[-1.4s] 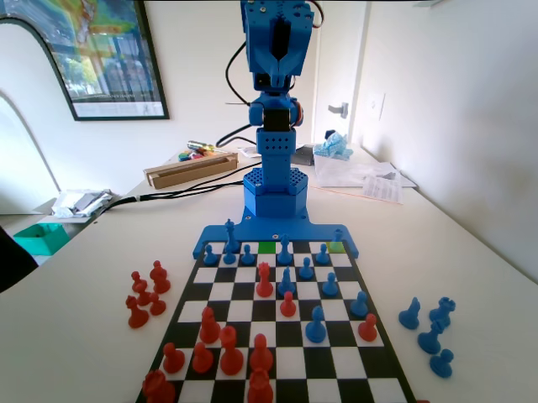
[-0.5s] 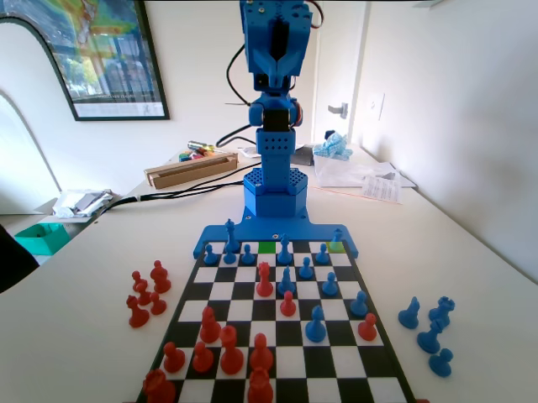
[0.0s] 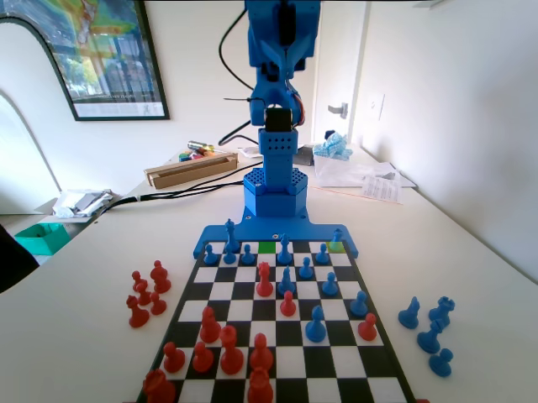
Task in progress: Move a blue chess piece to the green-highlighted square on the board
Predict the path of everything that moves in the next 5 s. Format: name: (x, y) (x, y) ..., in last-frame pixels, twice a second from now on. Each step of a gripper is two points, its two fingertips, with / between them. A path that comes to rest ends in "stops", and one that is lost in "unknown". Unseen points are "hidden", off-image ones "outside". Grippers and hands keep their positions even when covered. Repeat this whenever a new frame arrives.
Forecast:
gripper: (291, 110)/(291, 110) (330, 127)/(330, 127) (343, 176)/(343, 176) (353, 209)/(351, 211) (353, 231)/(349, 236) (341, 236)/(339, 242) (337, 236)/(337, 244) (340, 239)/(341, 247) (335, 242)/(337, 250) stops

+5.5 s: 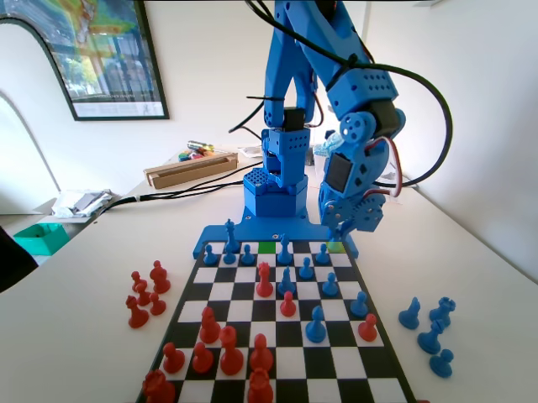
blue chess rook: (335, 240) (333, 228) (311, 207) (282, 208) (258, 217) (251, 229) (262, 234) (266, 239) stops
gripper: (331, 246)/(331, 249) (329, 232)/(330, 235) (309, 213)/(310, 216) (283, 212)/(283, 215) (263, 221)/(260, 224) (260, 241)/(257, 242) (272, 245)/(269, 246) (275, 247)/(272, 248) (275, 249)/(272, 251) (275, 246)/(265, 253) (269, 236)/(260, 242)

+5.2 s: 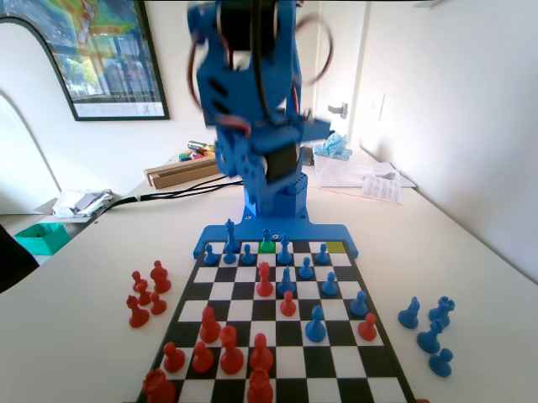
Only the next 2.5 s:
gripper: (269, 223)/(265, 226) (268, 153)/(268, 153) (272, 106)/(272, 106) (273, 117)/(273, 117) (277, 130)/(277, 130) (280, 116)/(280, 116)

